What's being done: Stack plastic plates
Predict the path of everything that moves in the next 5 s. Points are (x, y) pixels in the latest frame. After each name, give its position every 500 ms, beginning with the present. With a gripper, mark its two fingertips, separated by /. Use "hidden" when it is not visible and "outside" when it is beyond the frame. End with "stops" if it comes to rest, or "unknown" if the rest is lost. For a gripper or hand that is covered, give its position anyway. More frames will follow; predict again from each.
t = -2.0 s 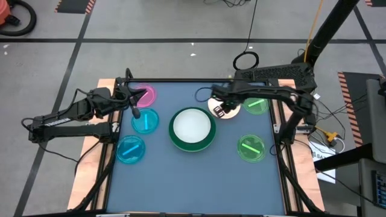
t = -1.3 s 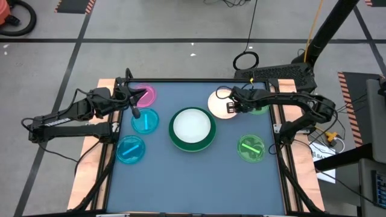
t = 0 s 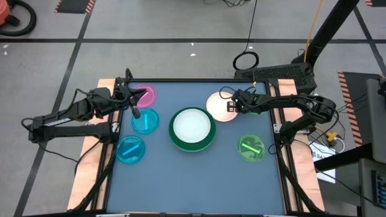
pale peach plate: (223, 107) (218, 103) (212, 97) (201, 112) (195, 122) (192, 124) stops
robot's left gripper: (147, 89)/(147, 91) (147, 89)/(147, 91) (147, 89)/(147, 91) (147, 88)/(147, 90) (147, 88)/(147, 90) (147, 88)/(148, 90) (156, 102)/(157, 104) (152, 128)/(153, 129) (152, 132)/(153, 133) (150, 129)/(155, 133) (149, 129)/(154, 134)
robot's right gripper: (236, 108)/(237, 108) (231, 101)/(231, 101) (224, 92)/(224, 92) (207, 105)/(208, 104) (206, 110)/(207, 110) (208, 114)/(210, 112) (208, 119)/(209, 115) (214, 117)/(215, 113) (214, 122)/(215, 118) stops

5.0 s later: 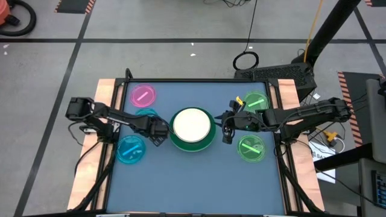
translucent blue plate: (145, 121) (145, 121) (155, 118) (168, 114) (182, 123) (190, 127) (191, 126) stops
robot's left gripper: (149, 129)/(154, 134) (150, 130)/(152, 132) (152, 130)/(152, 130) (169, 127)/(169, 127) (185, 140)/(185, 140) (187, 134)/(187, 136) (184, 136)/(184, 138) (175, 130)/(175, 132) (161, 121)/(161, 123) stops
robot's right gripper: (214, 122)/(215, 118) (214, 123)/(215, 118) (214, 123)/(215, 118) (214, 123)/(215, 118) (214, 123)/(215, 118) (213, 122)/(214, 118) (213, 123)/(215, 119) (215, 143)/(216, 140) (234, 158)/(237, 157) (235, 152)/(238, 151) (239, 152)/(242, 150)

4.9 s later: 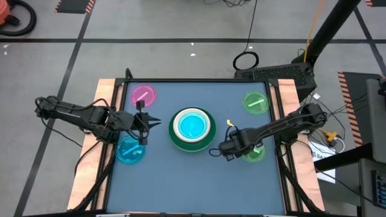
translucent green plate: (251, 148) (251, 148) (251, 148) (250, 148) (249, 145) (245, 137) (240, 130) (217, 126) (198, 122) (192, 117) (191, 116)
robot's right gripper: (240, 152)/(244, 150) (238, 157)/(242, 155) (238, 154)/(241, 153) (238, 154)/(240, 153) (239, 154)/(239, 154) (238, 144)/(238, 144) (234, 140)/(234, 140) (218, 137)/(218, 137) (199, 134)/(199, 134) (197, 129)/(197, 129) (197, 129)/(197, 129)

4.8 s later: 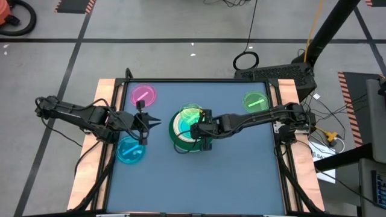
robot's right gripper: (197, 129)/(197, 129) (197, 129)/(197, 128) (197, 130)/(197, 127) (198, 133)/(199, 129) (199, 134)/(199, 131) (206, 126)/(207, 122) (237, 108)/(241, 106) (243, 103)/(247, 102) (242, 107)/(246, 106) stops

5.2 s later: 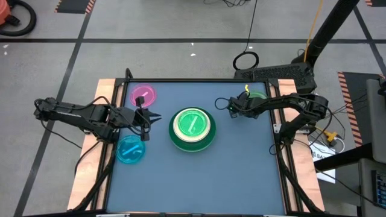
translucent green plate: (256, 102) (248, 104) (218, 106) (200, 117) (194, 123) stops
robot's left gripper: (161, 116)/(162, 118) (161, 116)/(162, 118) (161, 116)/(162, 118) (161, 116)/(162, 118) (161, 116)/(162, 118) (161, 116)/(162, 118) (159, 114)/(160, 116) (150, 105)/(152, 106) (151, 101)/(152, 103) stops
robot's right gripper: (242, 107)/(244, 106) (241, 105)/(241, 105) (217, 102)/(217, 102) (197, 129)/(197, 129) (193, 137)/(193, 135) (193, 137)/(194, 132) (201, 129)/(202, 123) (204, 127)/(205, 121) stops

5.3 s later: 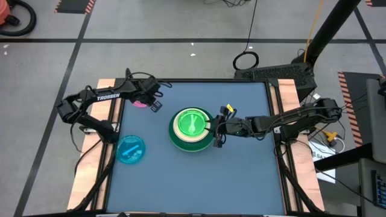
translucent pink plate: (142, 95) (142, 95) (142, 95) (142, 95) (142, 95) (143, 95) (149, 95) (161, 97) (179, 117) (184, 126) (187, 125)
robot's left gripper: (151, 99)/(152, 100) (151, 97)/(151, 98) (149, 96)/(151, 98) (150, 99)/(154, 102) (151, 101)/(155, 105) (153, 101)/(154, 102) (154, 102)/(154, 102) (164, 107)/(164, 107) (176, 130)/(176, 130) (180, 141)/(180, 141) (184, 136)/(184, 137)

